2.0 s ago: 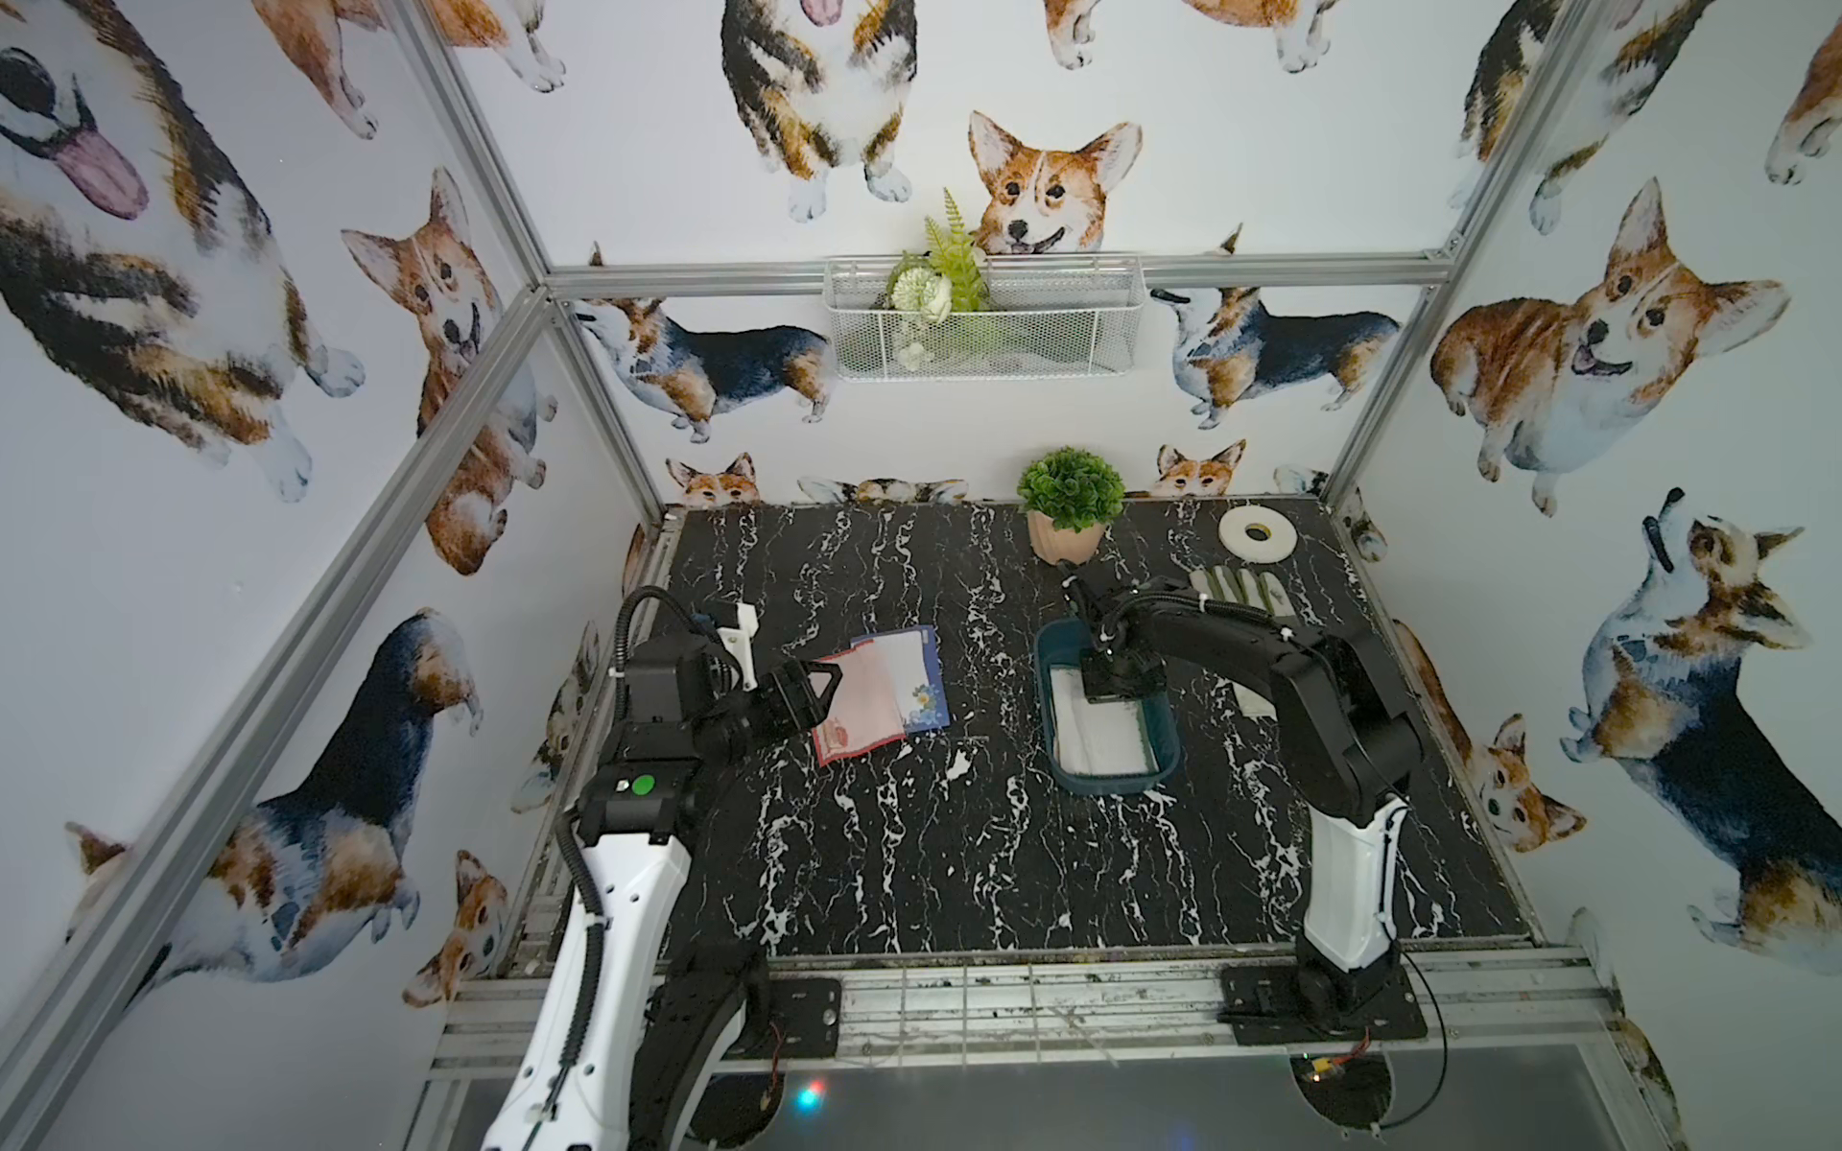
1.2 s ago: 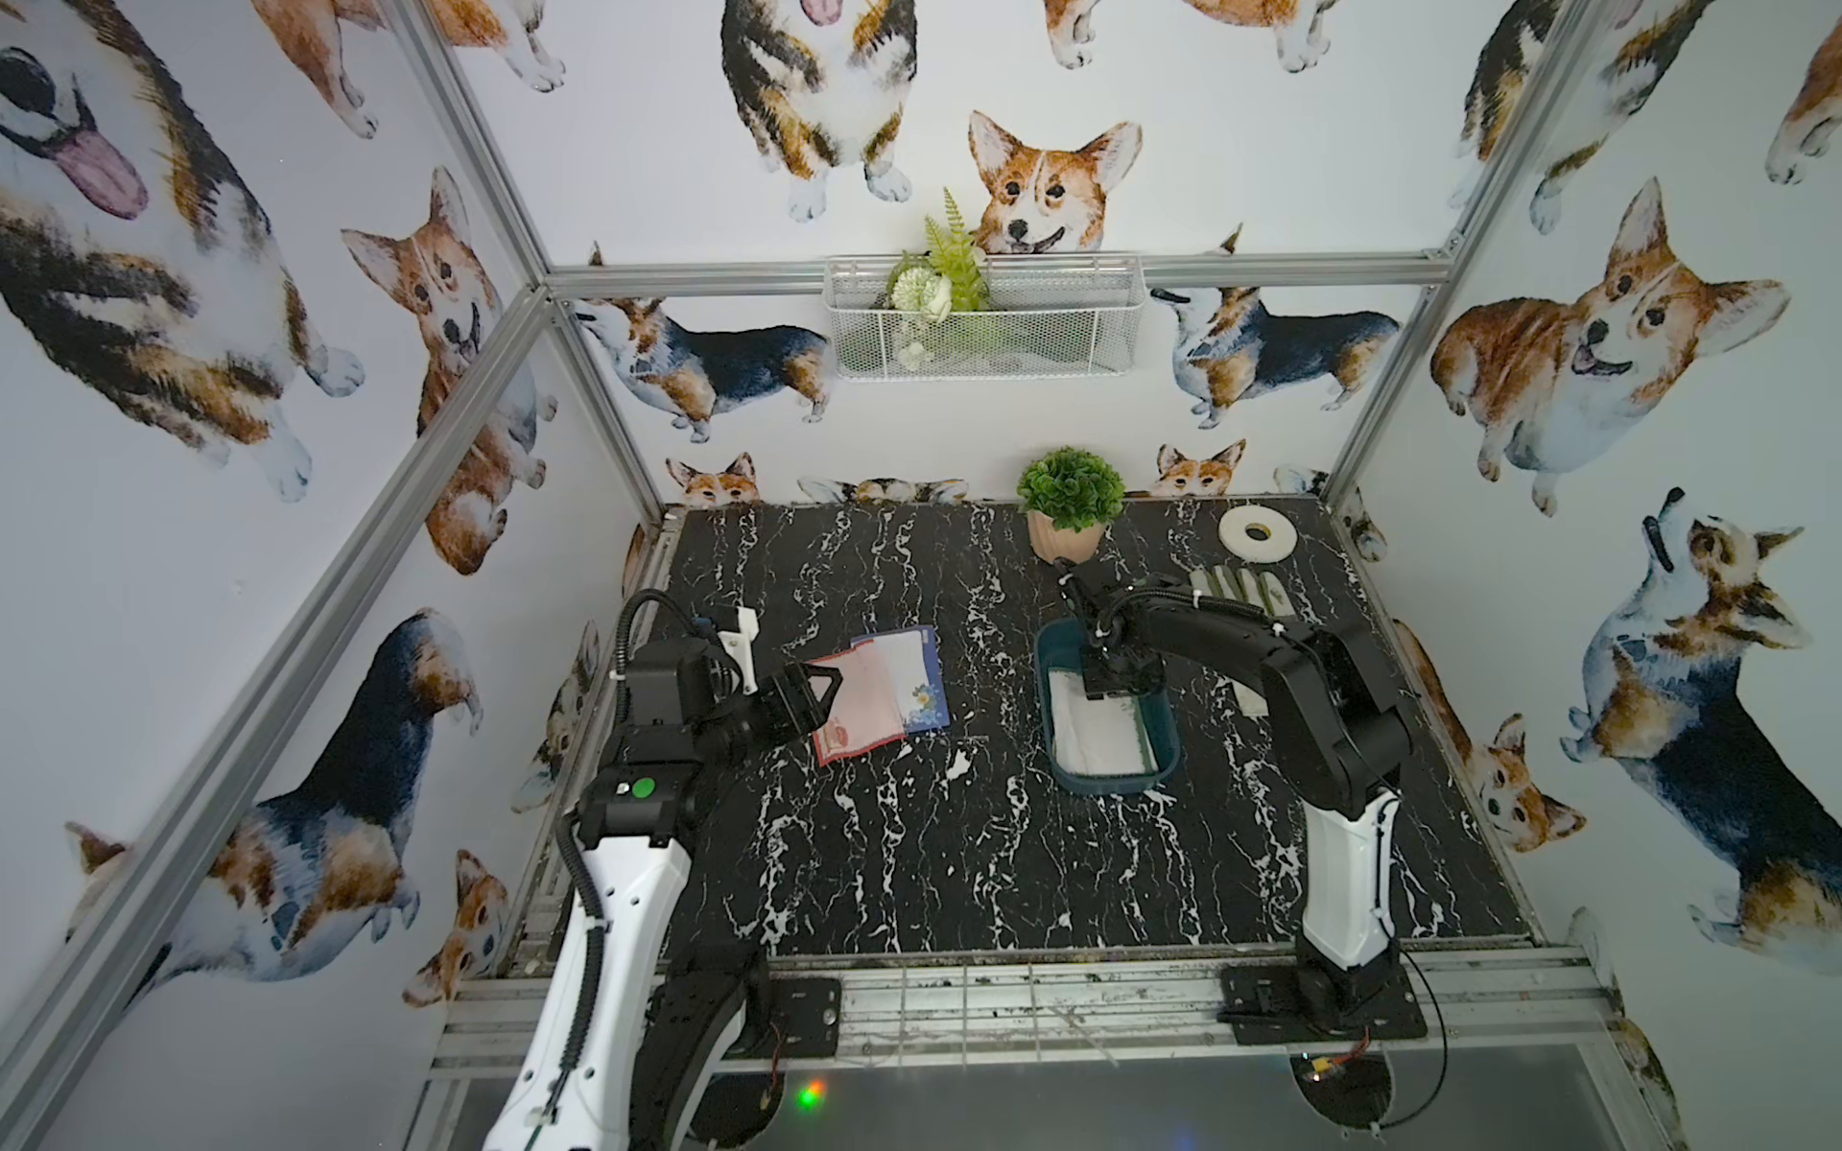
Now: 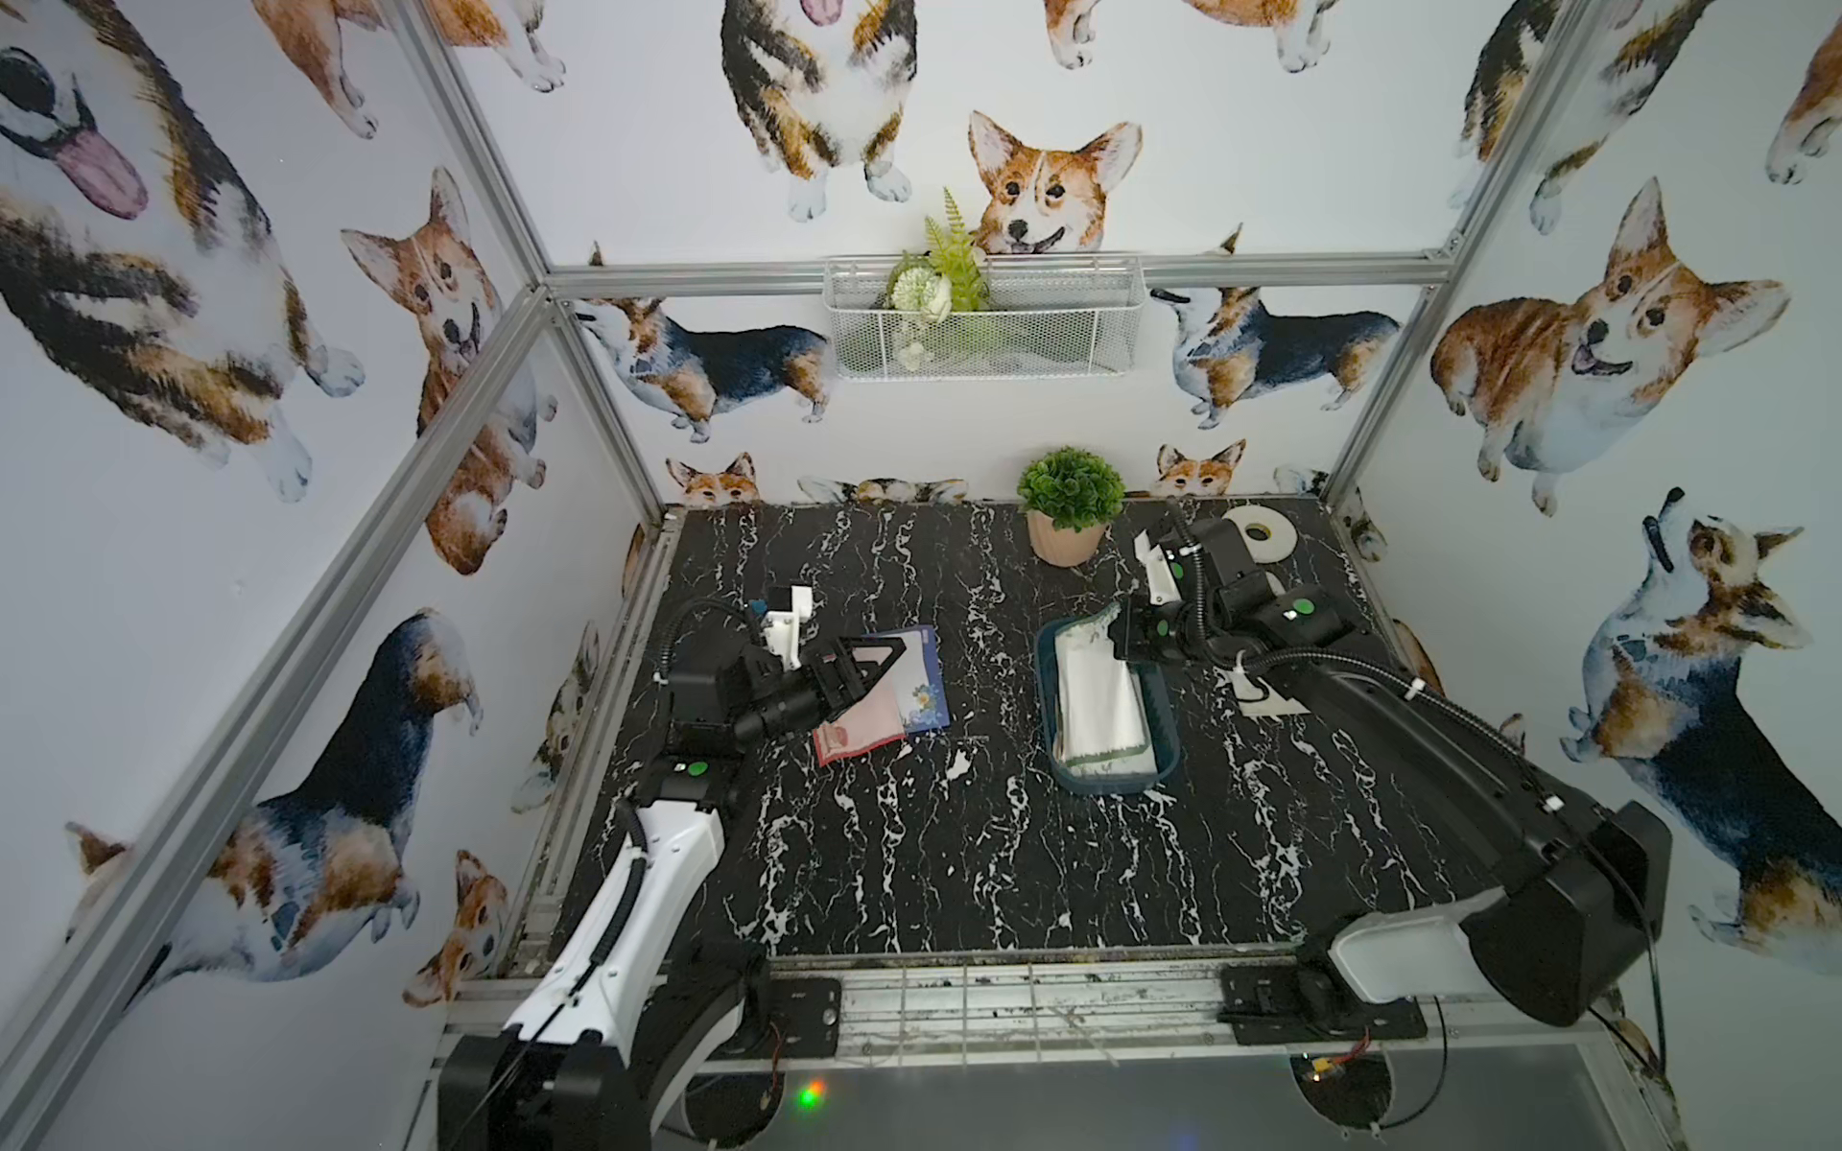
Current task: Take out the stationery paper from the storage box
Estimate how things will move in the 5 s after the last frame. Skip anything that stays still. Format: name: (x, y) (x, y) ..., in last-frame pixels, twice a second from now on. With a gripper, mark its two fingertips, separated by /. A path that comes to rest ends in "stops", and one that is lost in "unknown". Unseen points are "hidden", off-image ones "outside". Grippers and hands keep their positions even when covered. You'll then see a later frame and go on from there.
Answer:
green-bordered white paper: (1099, 688) (1056, 662) (1056, 664) (1042, 650) (1055, 640) (1061, 643) (1054, 650) (1047, 656) (948, 633) (860, 641) (839, 681)
robot's left gripper: (878, 665)/(900, 645) (1007, 670)/(1029, 658) (1039, 665)/(1045, 664) (1025, 648)/(1027, 648) (1033, 637)/(1034, 637) (1031, 645)/(1032, 645) (1029, 650)/(1030, 650) (1024, 662)/(1025, 663) (923, 626)/(923, 626) (837, 645)/(838, 644) (831, 675)/(835, 673)
robot's right gripper: (1110, 631)/(1111, 632) (1081, 601)/(1082, 601) (1081, 605)/(1082, 605) (1100, 604)/(1155, 602) (1081, 667)/(1085, 652) (1076, 639)/(1076, 638) (1081, 622)/(1081, 622) (1083, 614)/(1084, 612) (1130, 614)/(1130, 614) (1144, 671)/(1177, 674) (1149, 692)/(1167, 693)

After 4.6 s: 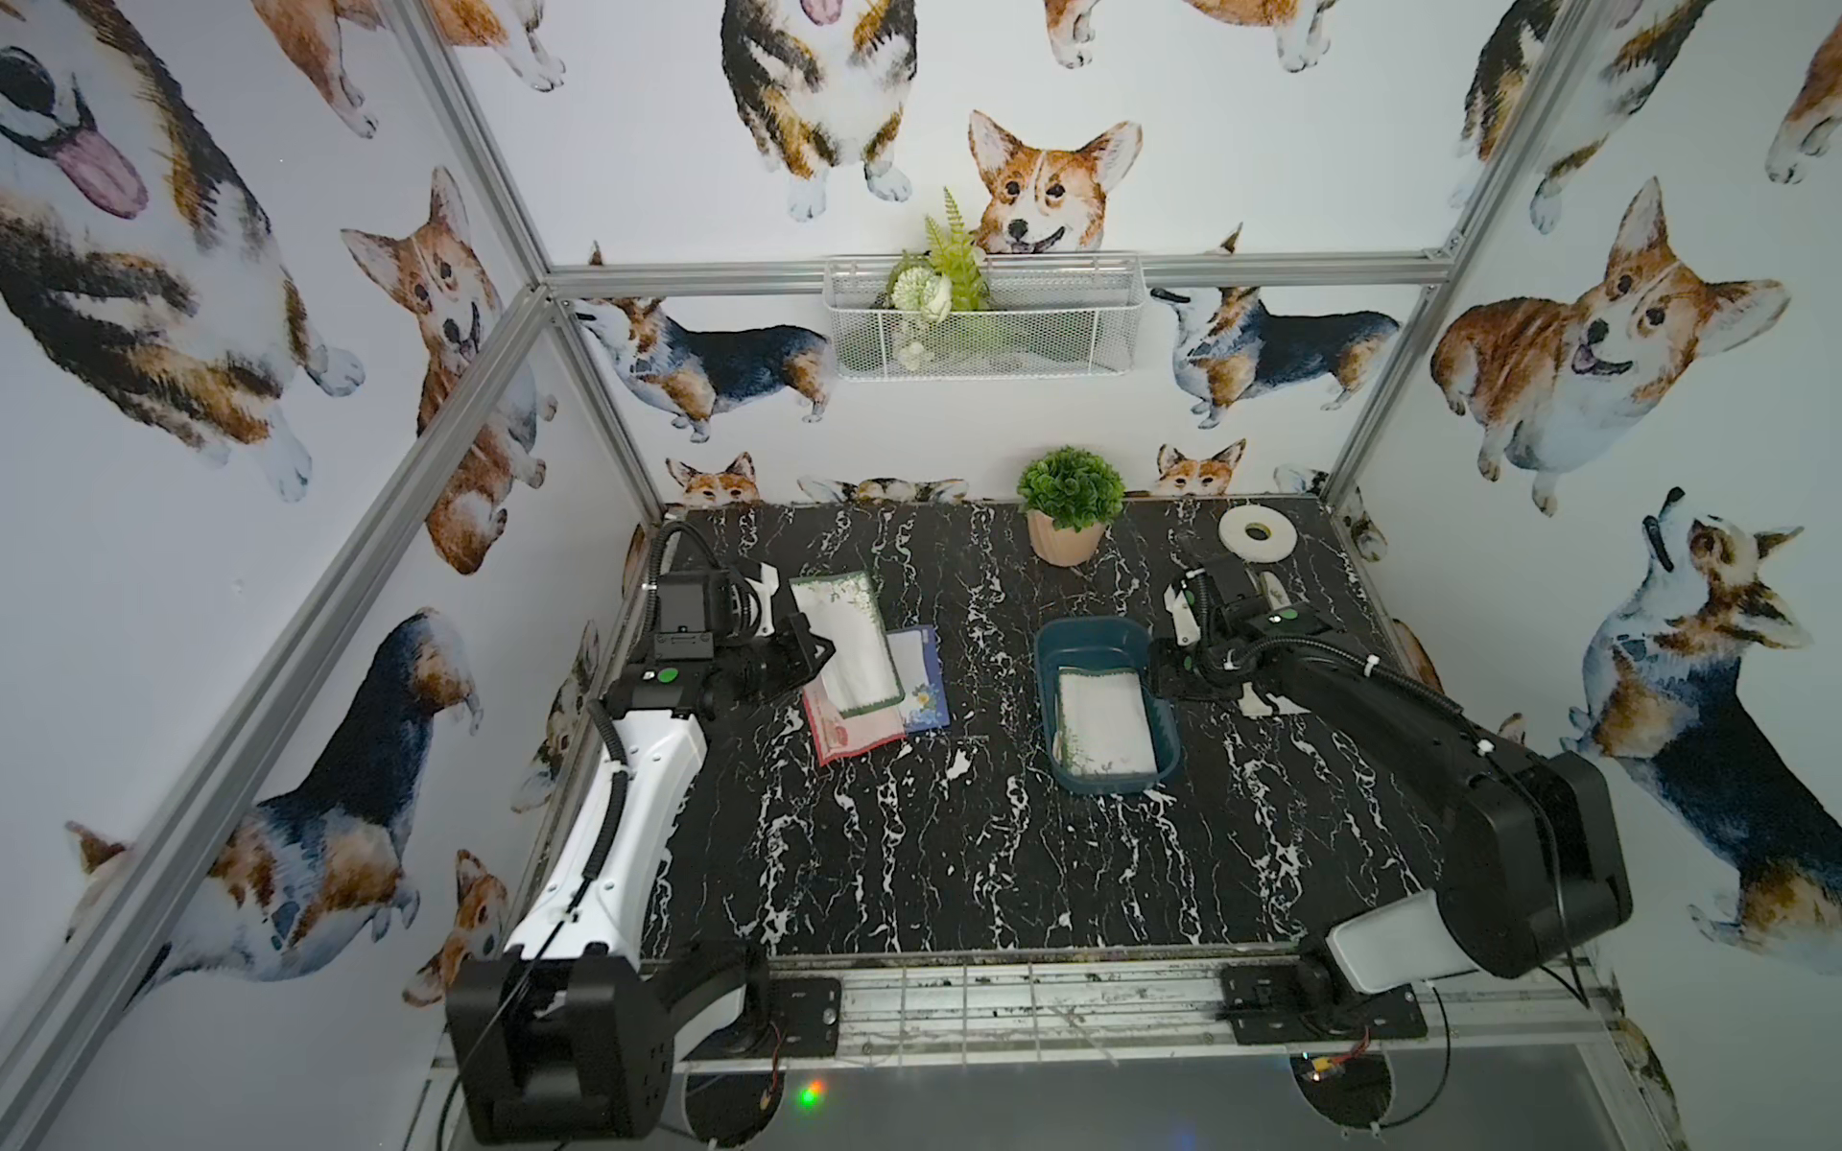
teal storage box: (1105, 705) (1105, 705) (1102, 688) (1101, 667) (1099, 650) stops
green-bordered white paper: (846, 645) (838, 691) (838, 708) (831, 714) stops
green-bordered white paper: (1105, 722) (1105, 722) (1099, 705) (1098, 684) (1097, 668) stops
robot's left gripper: (832, 648)/(832, 647) (828, 682)/(834, 678) (791, 685)/(832, 661) (815, 681)/(847, 658) (810, 634)/(841, 616) (804, 628)/(834, 610) (805, 636)/(836, 619) (805, 656)/(837, 640) stops
robot's right gripper: (1142, 679)/(1175, 682) (1152, 696)/(1163, 696) (1151, 665)/(1155, 665) (1135, 621)/(1159, 624) (1229, 592)/(1230, 596) (1175, 563)/(1170, 583) (1119, 630)/(1153, 636) (1088, 660)/(1143, 659) (1083, 638)/(1136, 637) (1103, 650)/(1146, 651) (1102, 657)/(1145, 657)

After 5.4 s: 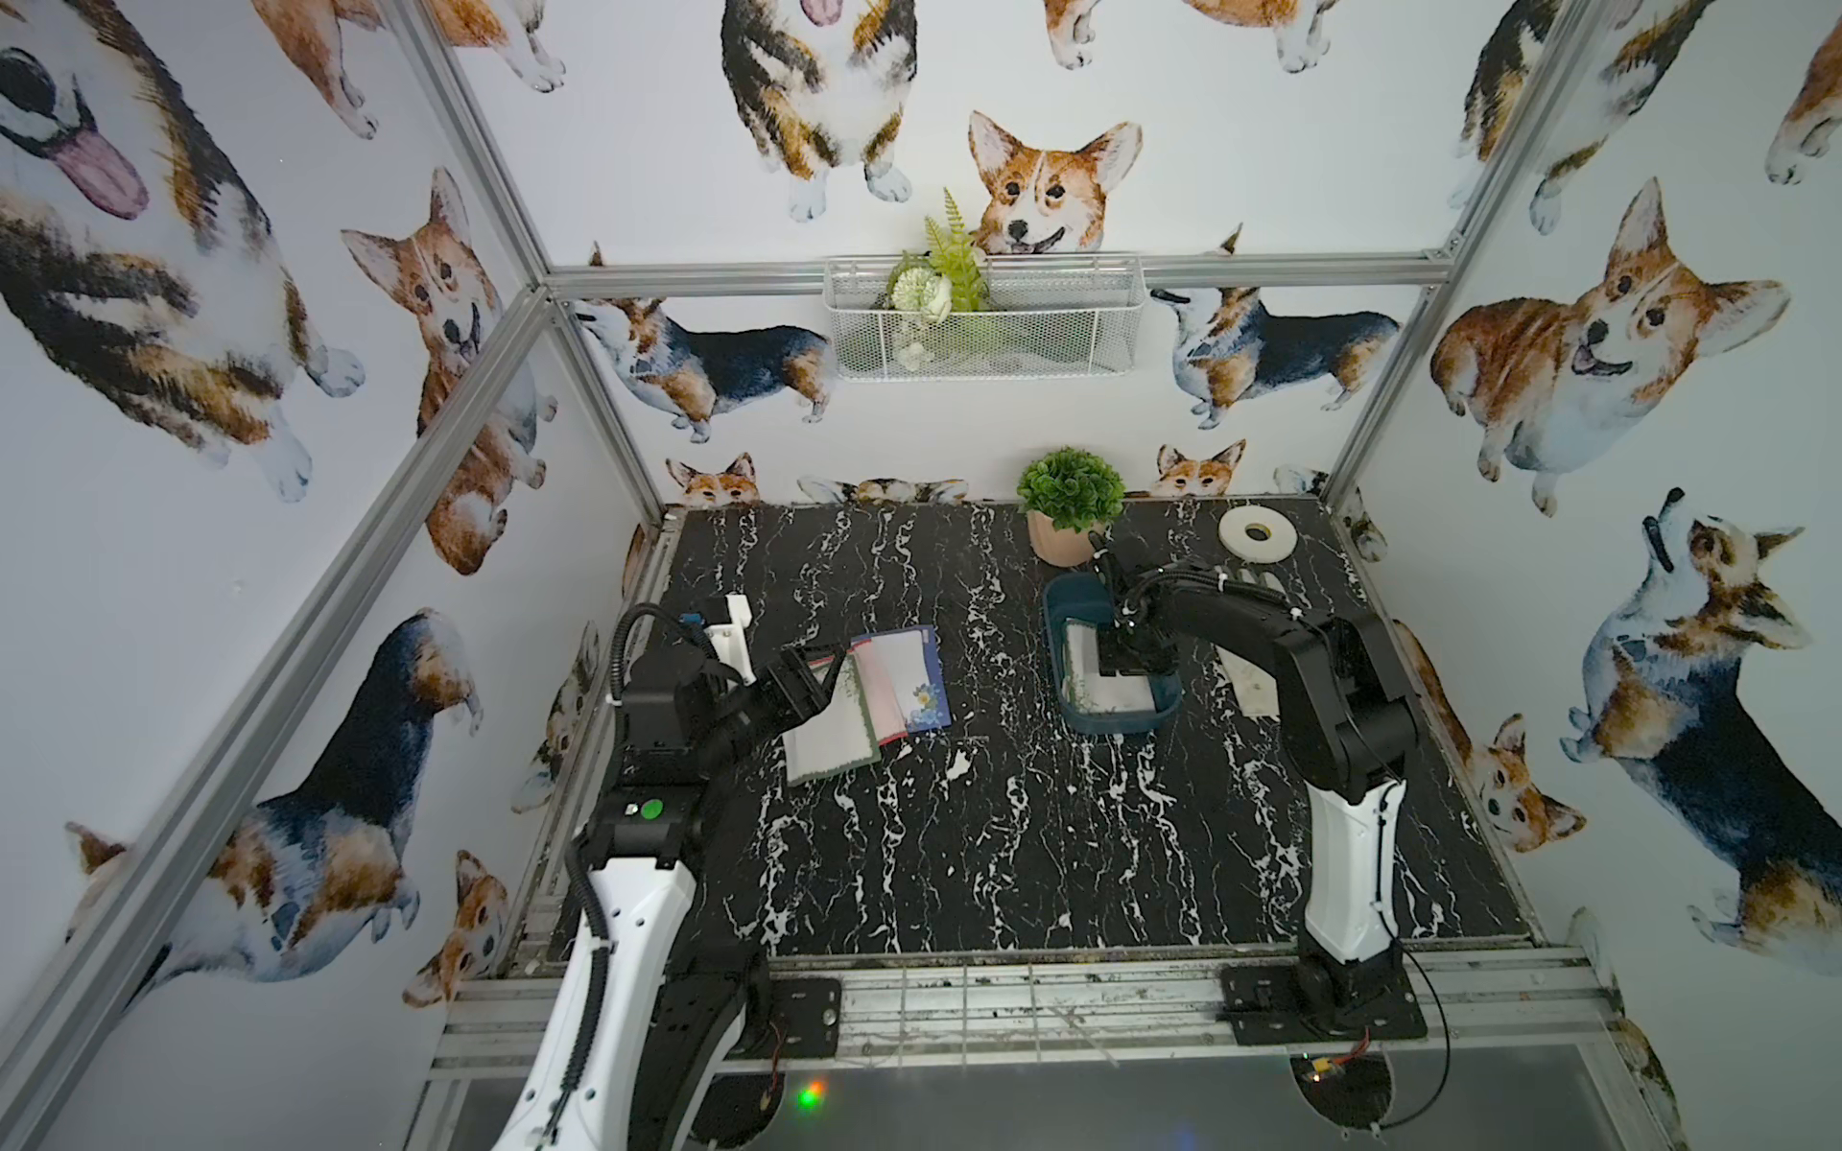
green-bordered white paper: (1108, 668) (1111, 665) (1111, 627) (1073, 667) (1051, 678) (1036, 680) (1039, 676) (1054, 670) (1068, 665) (1072, 667) (1028, 672)
robot's left gripper: (809, 664)/(841, 648) (810, 667)/(842, 651) (814, 668)/(844, 651) (920, 671)/(942, 653) (981, 671)/(1006, 655) (1006, 659)/(1008, 657) (992, 645)/(992, 645) (1005, 631)/(1005, 631) (1026, 637)/(1026, 637) stops
robot's right gripper: (1108, 668)/(1141, 668) (1125, 668)/(1127, 668) (1123, 620)/(1125, 620) (1093, 656)/(1095, 656) (1072, 669)/(1074, 669) (1057, 669)/(1059, 669) (1068, 671)/(1130, 658) (1103, 690)/(1129, 673) (1065, 681)/(1077, 670) (1087, 675)/(1090, 671) (1093, 659)/(1096, 656)

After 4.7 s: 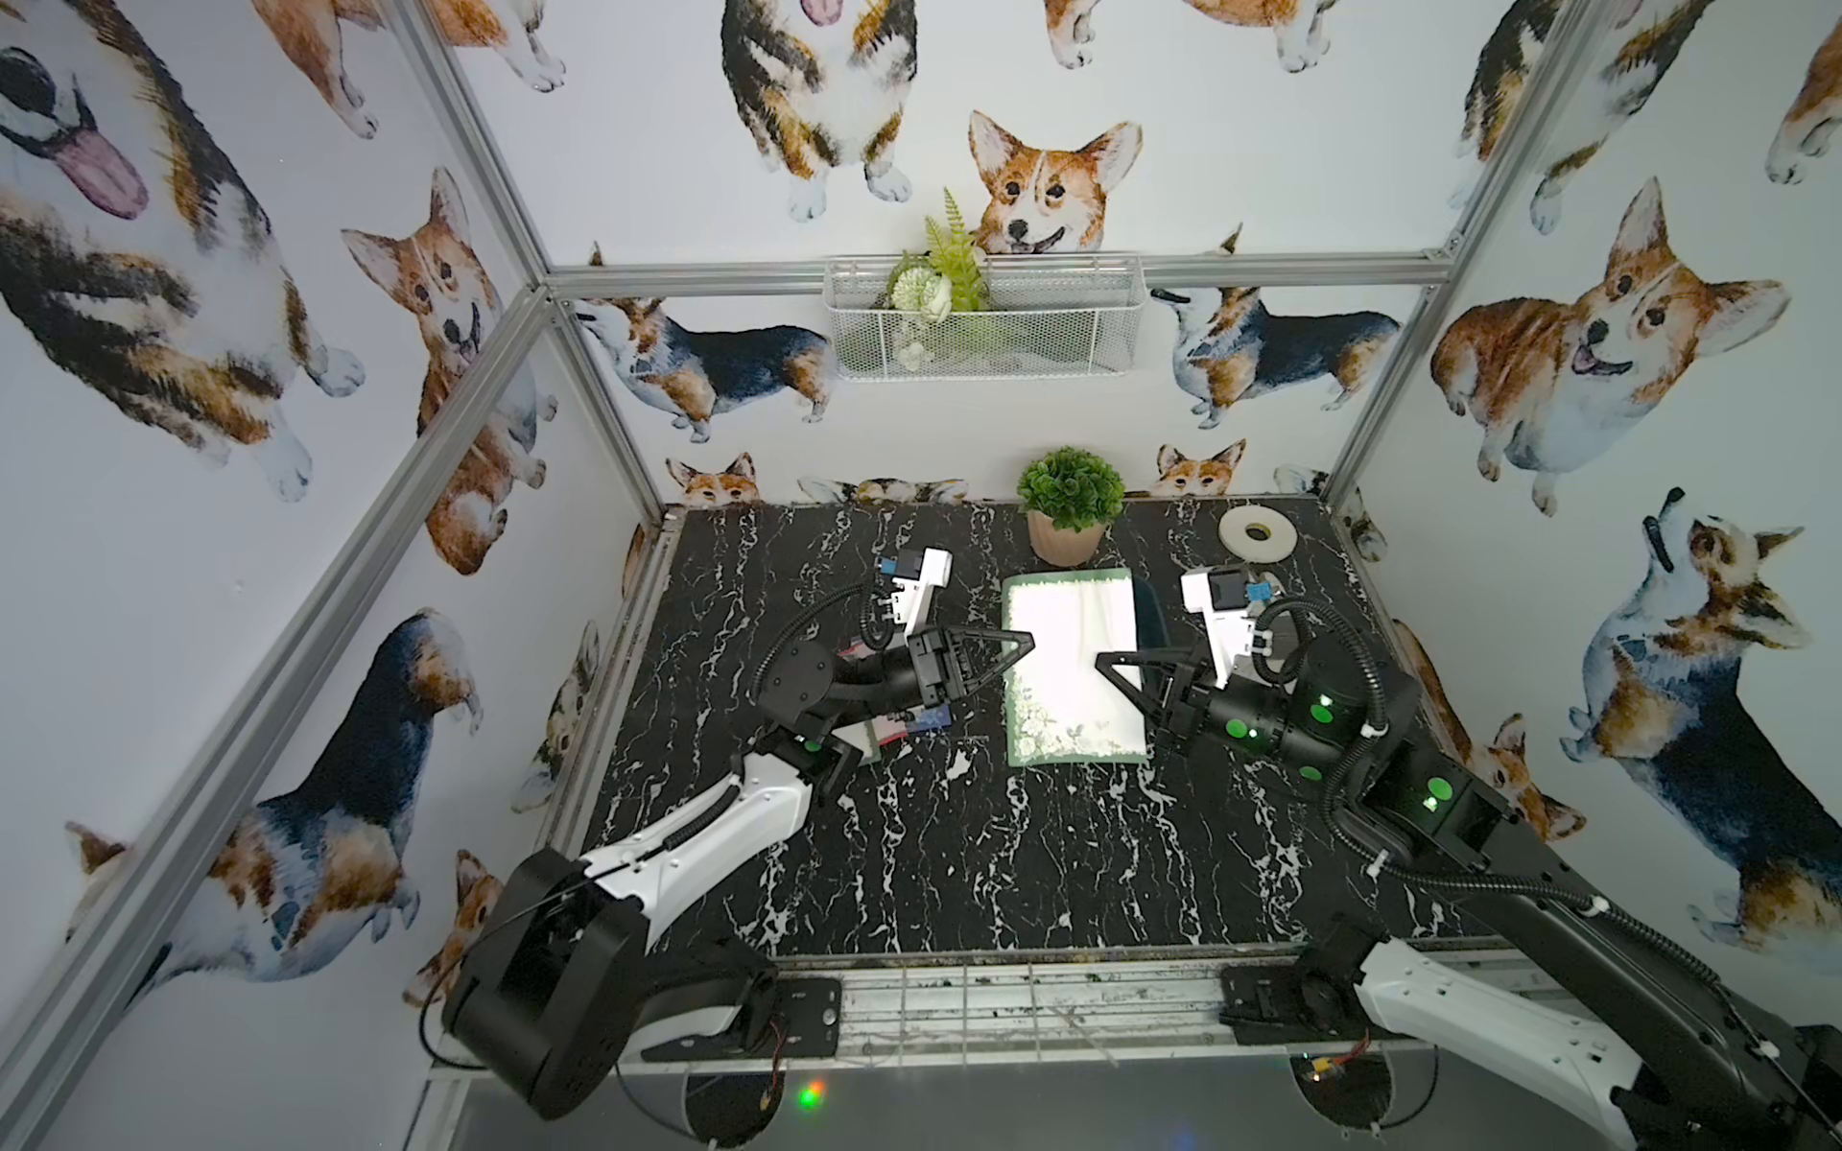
green-bordered white paper: (1074, 668) (989, 676) (904, 685) (907, 673) (884, 693) (843, 696) stops
tan paper sheet: hidden hidden (1102, 668) (1102, 668) (1102, 668) (1102, 668) (1102, 668) (1102, 659) (1102, 651) (1098, 641) (1075, 620)
robot's left gripper: (1028, 640)/(1028, 640) (1009, 630)/(1009, 630) (895, 657)/(895, 657) (893, 647)/(894, 646) (874, 664)/(884, 659) (822, 675)/(863, 656) (826, 680)/(864, 661) (833, 677)/(865, 661) (844, 646)/(875, 632) (863, 665)/(891, 647) (916, 644)/(927, 635)
robot's right gripper: (1100, 660)/(1100, 660) (1084, 667)/(1121, 643) (1078, 678)/(1134, 660) (1105, 665)/(1172, 666) (1109, 643)/(1164, 642) (1099, 660)/(1147, 654) (1099, 673)/(1143, 668) (1120, 675)/(1127, 674) (1126, 661)/(1127, 661) (1137, 630)/(1138, 630) (1142, 614)/(1143, 614)

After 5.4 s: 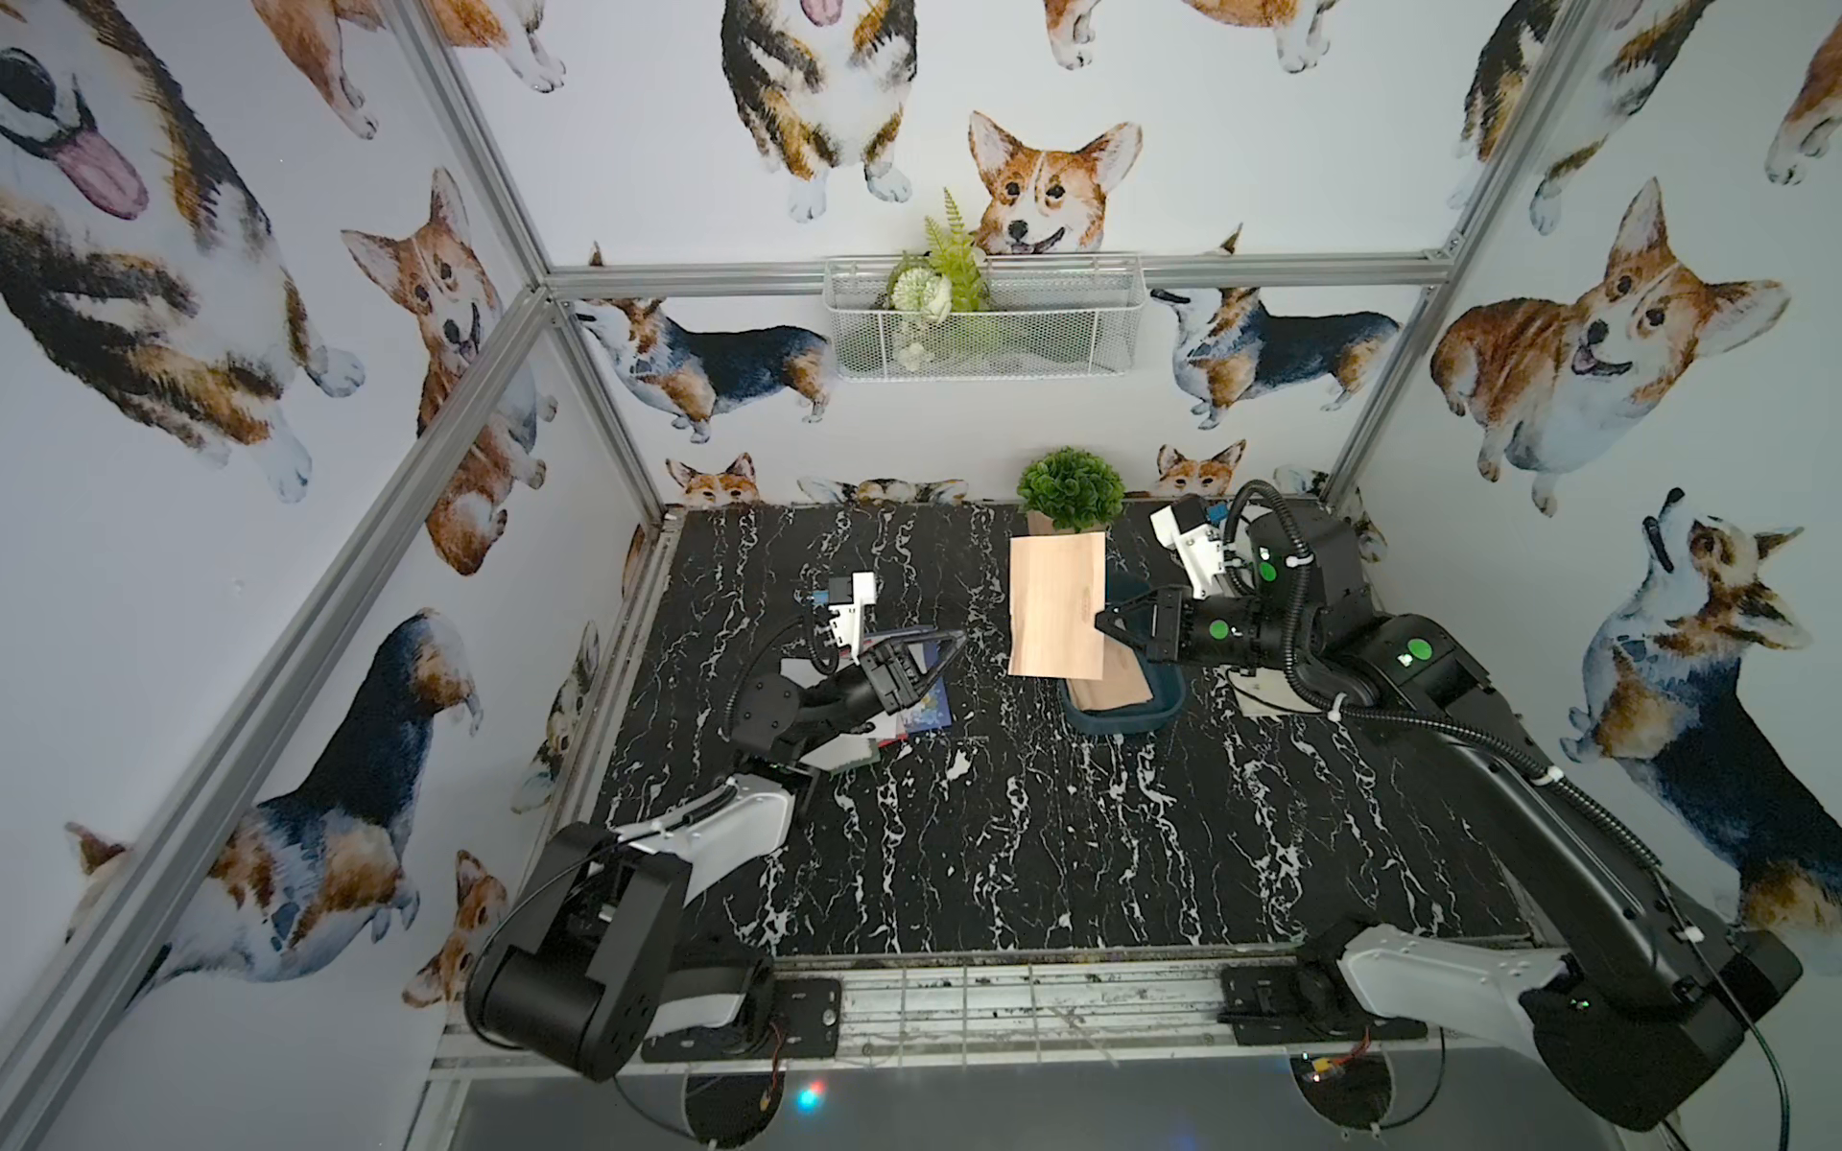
tan paper sheet: (1056, 604) (1022, 611) (1008, 612) (985, 618) (974, 652) (968, 672) stops
robot's left gripper: (960, 633)/(962, 635) (1010, 633)/(1011, 635) (1009, 633)/(1009, 634) (970, 632)/(970, 632) (972, 656)/(972, 656) (960, 684)/(974, 678) (930, 658)/(974, 654) (822, 670)/(882, 656) (771, 708)/(829, 694) (761, 731)/(819, 717) (764, 735)/(821, 721)
robot's right gripper: (1098, 621)/(1099, 621) (1060, 629)/(1061, 629) (1068, 632)/(1068, 632) (1072, 651)/(1100, 653) (1085, 668)/(1113, 669) (1089, 686)/(1121, 685) (1086, 688)/(1117, 687) (995, 677)/(1020, 687) (912, 660)/(935, 669) (899, 680)/(926, 686) (882, 681)/(906, 685)

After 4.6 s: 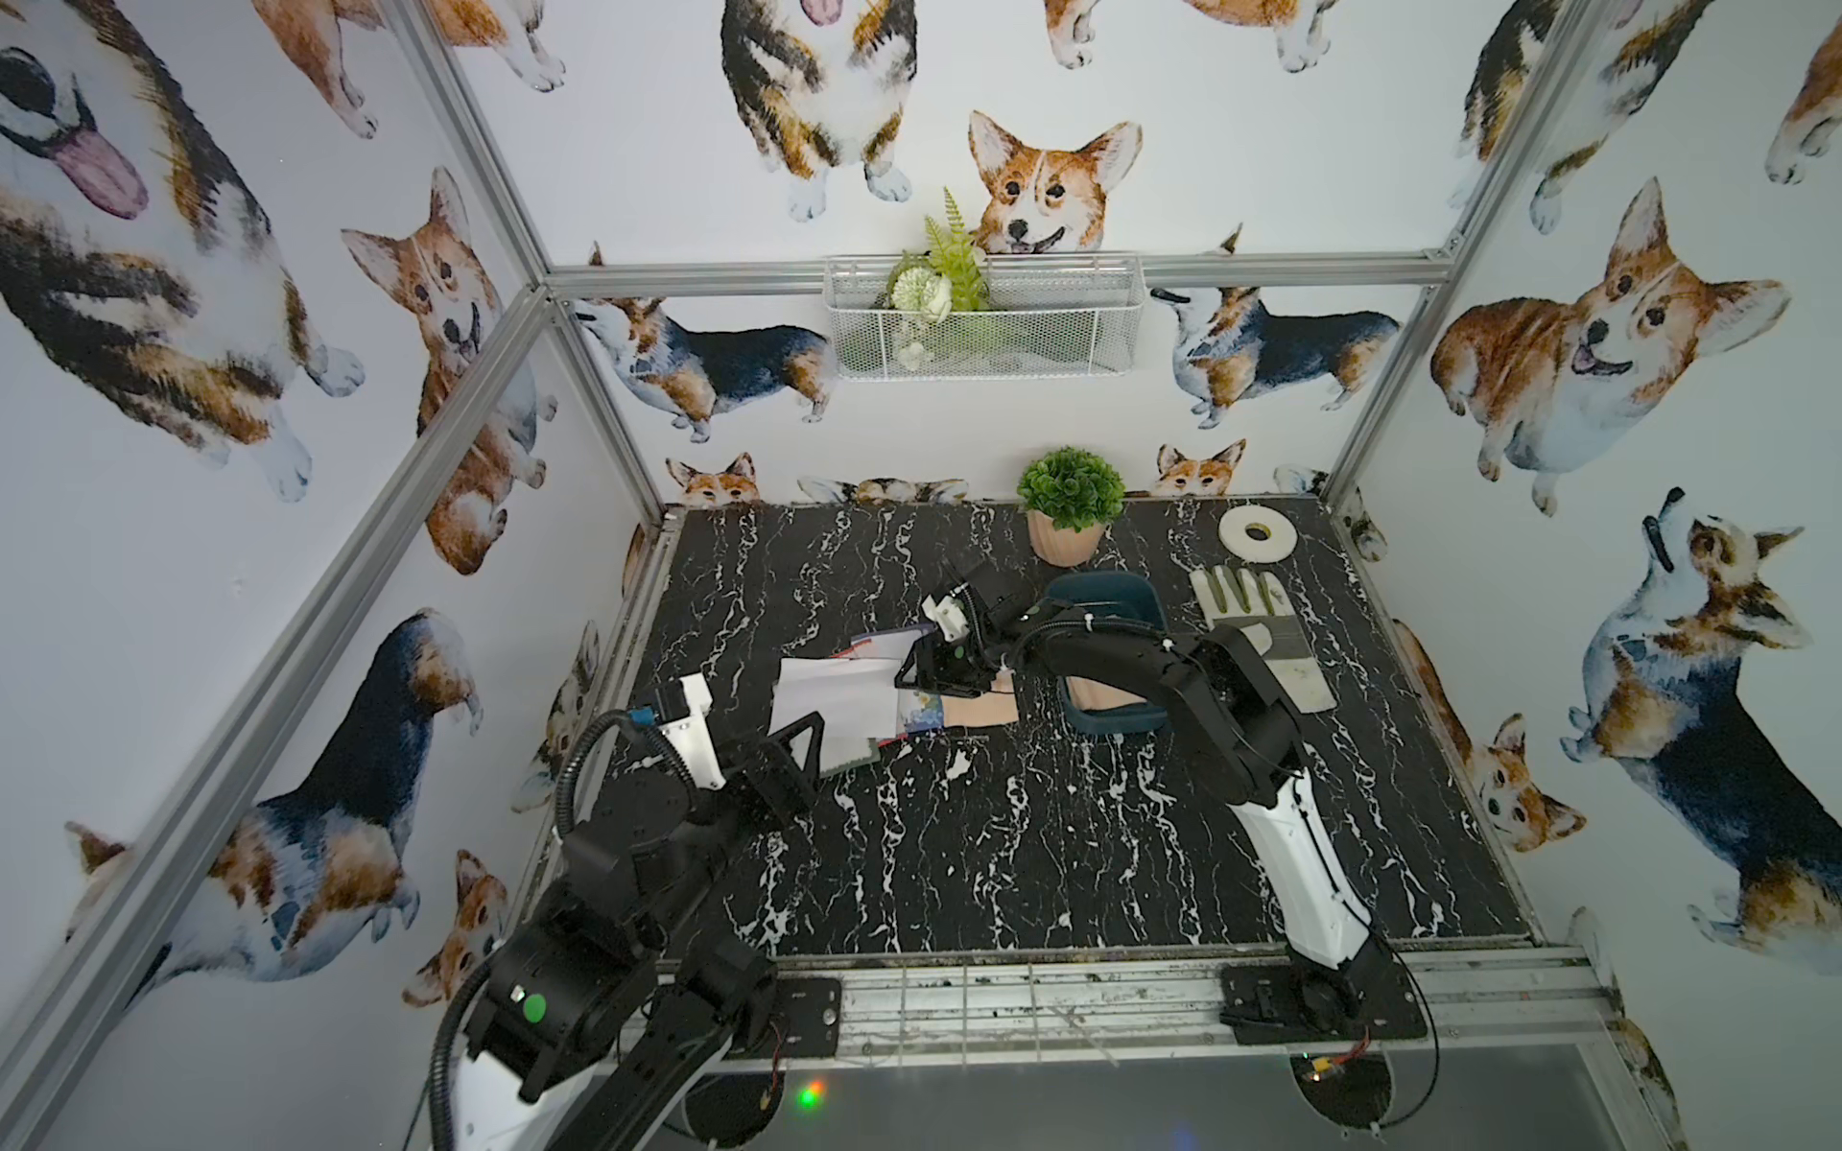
green-bordered white paper: (838, 702) (835, 702) (856, 677) (882, 647) (904, 635) (918, 627) (918, 625) (892, 617) (884, 601) (881, 583) (878, 567)
robot's left gripper: (762, 731)/(819, 717) (764, 736)/(821, 722) (763, 738)/(821, 723) (783, 703)/(845, 686) (841, 638)/(871, 602) (866, 627)/(877, 584) (879, 650)/(888, 603) (877, 658)/(891, 614) (871, 640)/(871, 639) (859, 607)/(860, 607) (870, 622)/(870, 622)
robot's right gripper: (898, 683)/(925, 688) (878, 680)/(902, 684) (886, 688)/(886, 688) (904, 635)/(906, 635) (996, 641)/(998, 641) (1016, 679)/(1017, 678) (922, 680)/(922, 679) (887, 671)/(887, 670) (893, 670)/(893, 669) (896, 701)/(933, 671) (1151, 621)/(1248, 603)

